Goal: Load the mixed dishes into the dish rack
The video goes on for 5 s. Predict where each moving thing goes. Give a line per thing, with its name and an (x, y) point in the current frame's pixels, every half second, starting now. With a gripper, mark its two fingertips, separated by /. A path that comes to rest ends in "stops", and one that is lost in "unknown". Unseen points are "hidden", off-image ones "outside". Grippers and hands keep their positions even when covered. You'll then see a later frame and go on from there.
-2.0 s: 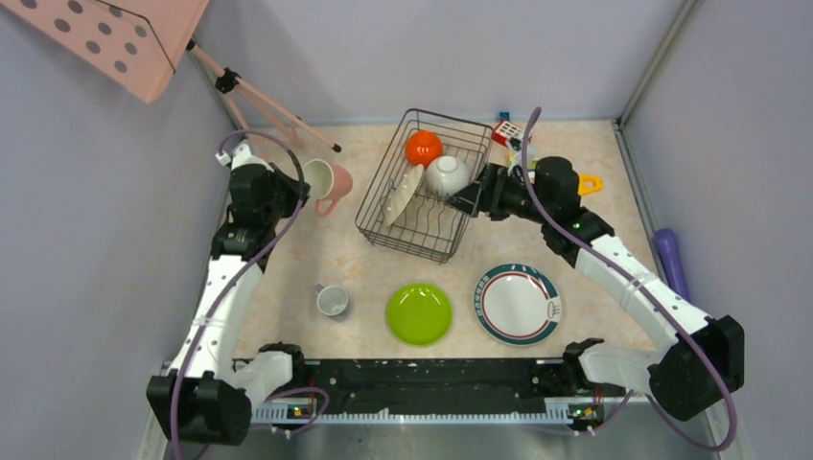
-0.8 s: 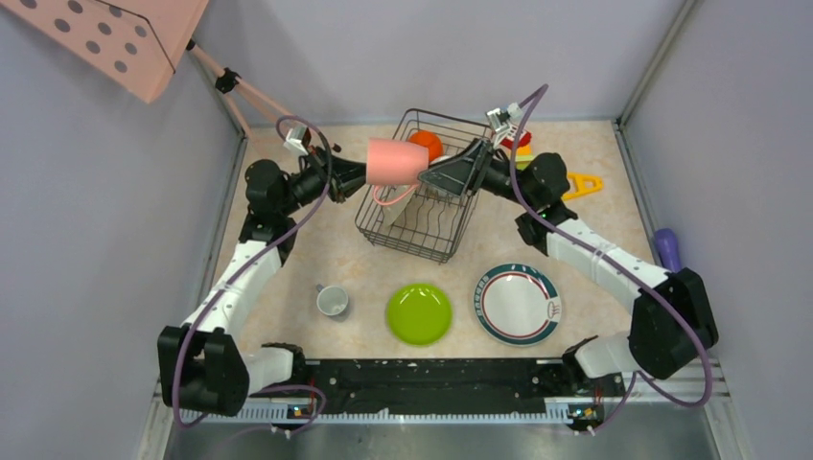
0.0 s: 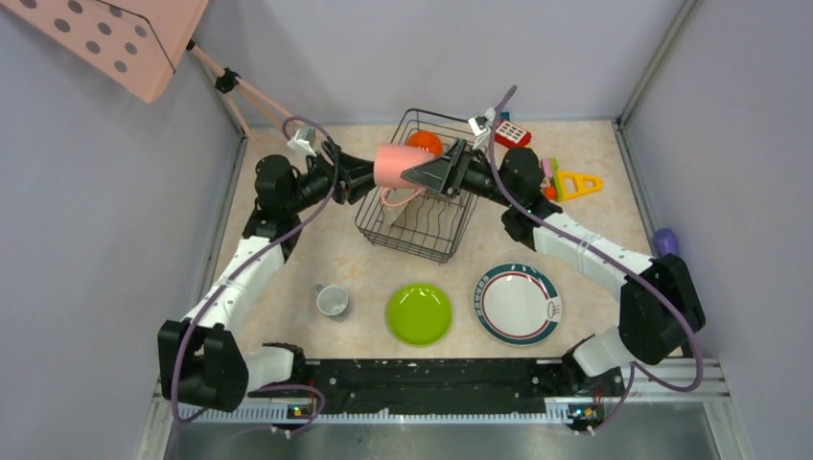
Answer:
pink mug: (404, 169) (426, 160) (437, 153) (429, 157) (422, 165) (420, 171) stops
robot's left gripper: (381, 177)/(383, 165) (347, 188)/(367, 176) (345, 205)/(369, 196) (357, 205)/(370, 201) (369, 206)/(369, 206) (364, 214)/(374, 211) (360, 206)/(374, 203) (360, 199)/(385, 198) stops
robot's right gripper: (404, 173)/(411, 176) (436, 147)/(462, 157) (430, 144)/(457, 152) (413, 151)/(439, 158) (406, 162)/(431, 171) (407, 172)/(432, 180) (398, 163)/(430, 174) (405, 142)/(439, 155) (427, 193)/(451, 196) (409, 208)/(424, 210) (402, 187)/(410, 190)

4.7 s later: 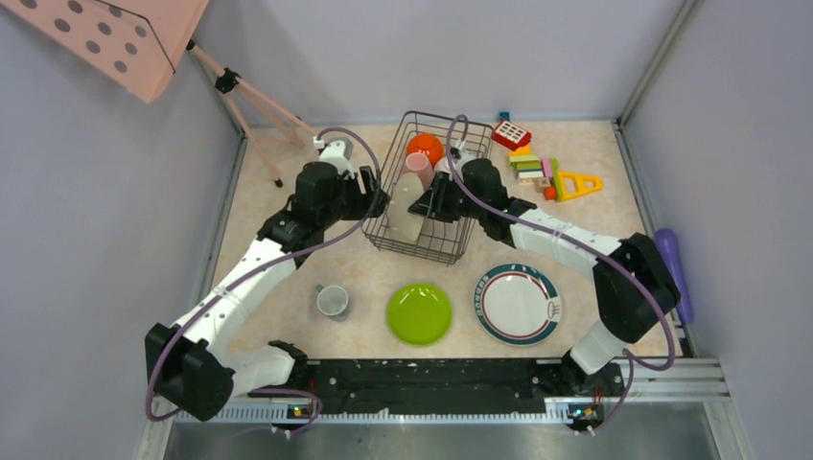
teal-rimmed white plate: (517, 304) (517, 304) (517, 304) (517, 304) (517, 304) (517, 304) (517, 304) (516, 304) (508, 289) (507, 281) (505, 281)
robot's left gripper: (364, 198)/(387, 197) (362, 199)/(386, 197) (360, 203)/(385, 202) (354, 204)/(381, 203) (334, 211)/(370, 208) (335, 257)/(367, 253) (358, 267)/(386, 265) (365, 265)/(392, 264) (364, 262)/(392, 262) (376, 262)/(402, 261) (390, 261)/(413, 258)
robot's right gripper: (409, 209)/(416, 210) (392, 183)/(404, 188) (374, 176)/(393, 187) (374, 174)/(393, 186) (420, 179)/(444, 185) (489, 247)/(514, 253) (528, 288)/(556, 308) (536, 304)/(564, 327) (545, 306)/(545, 307) (547, 293)/(547, 294) (539, 284)/(540, 284)

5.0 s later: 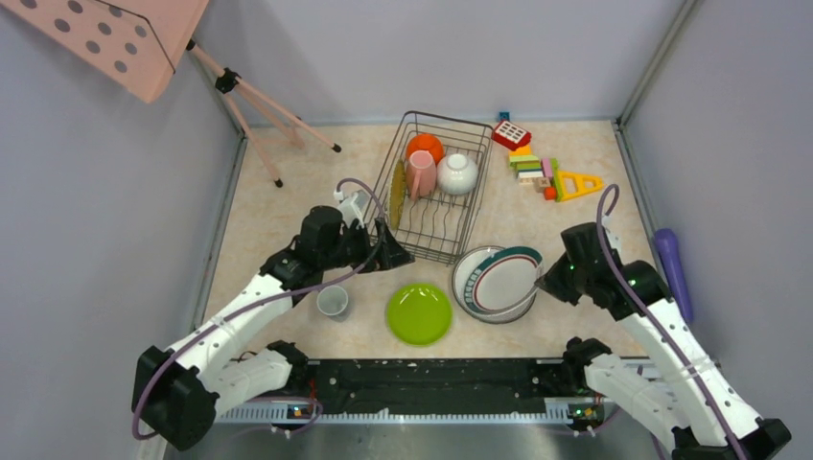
teal-rimmed white plate: (504, 281) (503, 247) (479, 227) (462, 226) (436, 204) (408, 182) (416, 182) (425, 187) (432, 200) stops
robot's left gripper: (391, 261)/(413, 258) (409, 252)/(426, 244) (425, 231)/(433, 225) (429, 227)/(429, 227) (400, 201)/(400, 201) (376, 178)/(376, 178) (382, 169)/(382, 169) (392, 172)/(392, 172) (402, 185)/(402, 185) (399, 190)/(413, 192) (391, 178)/(424, 182)
robot's right gripper: (540, 282)/(540, 283) (554, 246)/(555, 246) (522, 229)/(523, 229) (510, 228)/(511, 228) (495, 221)/(515, 230) (514, 218)/(537, 231) (524, 220)/(547, 233) (526, 220)/(549, 234) (527, 224)/(550, 238) (516, 253)/(545, 268) (511, 288)/(537, 305)

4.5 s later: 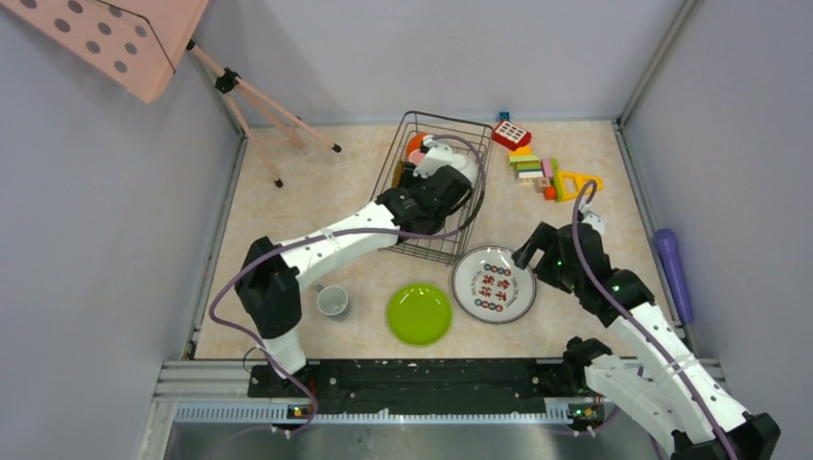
teal-rimmed white plate: (433, 202) (435, 204) (435, 204) (432, 203) (432, 203) (432, 203) (430, 203) (427, 203) (418, 200) (410, 197) (409, 197)
white plate with red characters: (494, 285) (494, 285) (493, 280) (508, 263) (517, 253) (521, 245) (524, 237) (525, 228) (525, 227) (519, 225) (480, 215)
robot's left gripper: (399, 190)/(413, 193) (390, 177)/(424, 181) (394, 197)/(426, 201) (417, 200)/(435, 205) (449, 206)/(465, 210) (416, 193)/(441, 196) (414, 185)/(450, 197) (418, 177)/(451, 191) (402, 172)/(434, 182) (372, 173)/(405, 177) (372, 172)/(408, 176)
robot's right gripper: (516, 255)/(545, 270) (512, 289)/(537, 306) (521, 303)/(522, 304) (541, 274)/(541, 274) (560, 268)/(560, 268) (562, 260)/(563, 260) (557, 248)/(558, 248) (561, 242)/(561, 242) (561, 242)/(561, 242) (556, 240)/(556, 240) (520, 222)/(520, 222)

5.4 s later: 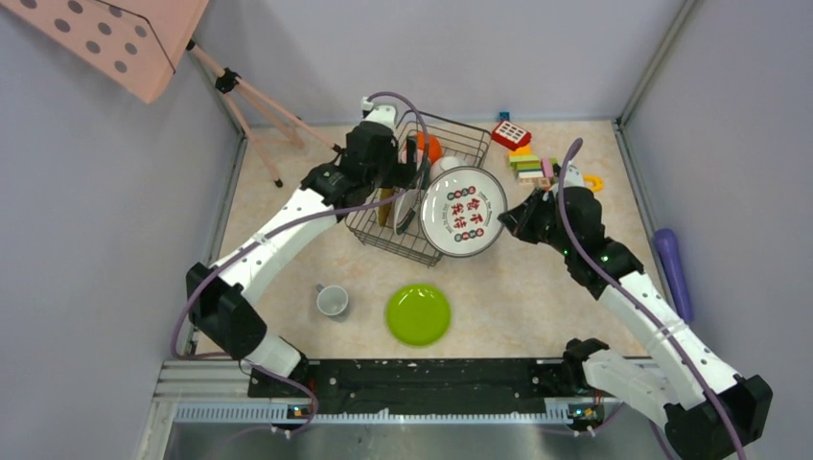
white plate with red characters: (464, 211) (460, 206) (458, 208) (457, 209) (453, 193) (439, 177) (434, 174) (429, 180) (427, 191) (426, 200) (423, 199)
robot's left gripper: (374, 167)/(412, 170) (397, 177)/(426, 178) (417, 182)/(419, 182) (418, 184)/(418, 184) (424, 177)/(424, 177) (414, 158)/(414, 158) (436, 161)/(436, 161) (435, 162)/(435, 162) (432, 177)/(432, 177) (428, 189)/(428, 189) (408, 184)/(413, 187)
robot's right gripper: (502, 215)/(502, 216) (501, 211)/(501, 211) (500, 210)/(500, 210) (491, 204)/(511, 209) (503, 195)/(535, 207) (510, 194)/(542, 208) (520, 192)/(552, 207) (523, 193)/(555, 207) (528, 195)/(560, 210) (537, 197)/(568, 214) (534, 197)/(566, 214)

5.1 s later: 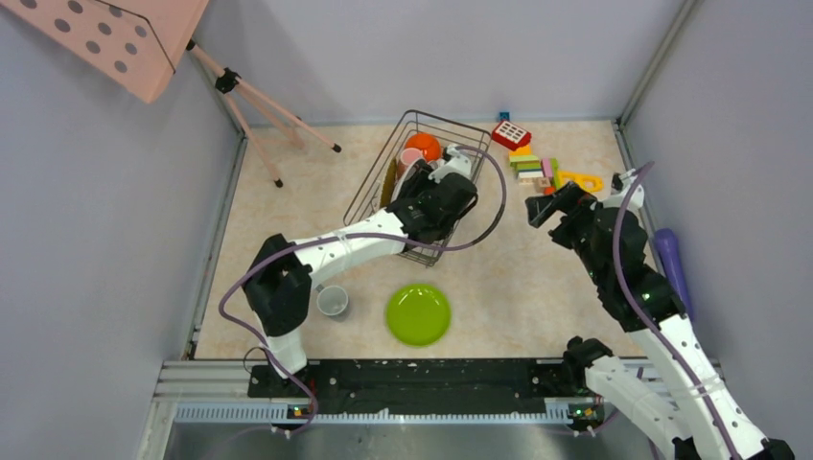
lime green plate: (419, 314) (419, 314) (419, 314) (419, 313) (420, 303) (431, 291) (431, 281) (432, 278) (435, 275) (436, 270) (436, 254)
robot's left gripper: (403, 184)/(414, 189) (399, 178)/(418, 186) (362, 179)/(392, 183) (343, 231)/(370, 231) (348, 241)/(374, 243) (378, 251)/(402, 257) (388, 253)/(408, 257) (396, 258)/(409, 261) (401, 259)/(410, 262) (405, 262)/(405, 262) (407, 247)/(407, 247)
robot's right gripper: (529, 199)/(561, 216) (485, 260)/(508, 267) (458, 301)/(474, 303) (440, 308)/(454, 309) (446, 302)/(446, 302) (463, 282)/(464, 282) (463, 272)/(464, 272) (465, 270)/(466, 269) (468, 267)/(468, 267) (467, 264)/(473, 262) (476, 256)/(504, 255)

